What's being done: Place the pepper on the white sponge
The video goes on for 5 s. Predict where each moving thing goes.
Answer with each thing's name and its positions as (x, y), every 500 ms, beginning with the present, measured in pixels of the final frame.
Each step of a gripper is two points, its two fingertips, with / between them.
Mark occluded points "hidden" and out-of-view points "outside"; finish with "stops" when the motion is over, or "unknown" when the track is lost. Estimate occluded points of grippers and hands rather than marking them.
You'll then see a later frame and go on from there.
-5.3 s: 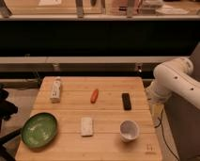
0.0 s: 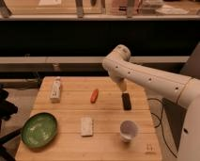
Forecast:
robot's right gripper: (121, 90)/(108, 75) (118, 89)/(105, 75) (116, 90)/(102, 77) (114, 90)/(99, 79) (112, 91)/(97, 81) (108, 94)/(93, 85) (106, 96)/(90, 88) (104, 97)/(89, 90) stops

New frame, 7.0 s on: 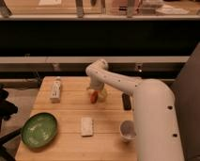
red-orange pepper: (94, 96) (94, 96) (95, 97) (95, 98) (95, 99) (95, 99) (95, 103) (95, 109) (93, 115) (91, 118) (89, 120)
robot's right gripper: (103, 98)/(87, 91) (103, 98)/(87, 91) (98, 98)/(91, 95) (95, 98)/(94, 98) (95, 98)/(94, 98) (95, 100)/(94, 99) (95, 103)/(94, 102) (95, 108)/(94, 108) (94, 113)/(92, 113) (91, 117)/(90, 117) (90, 118)/(88, 118)

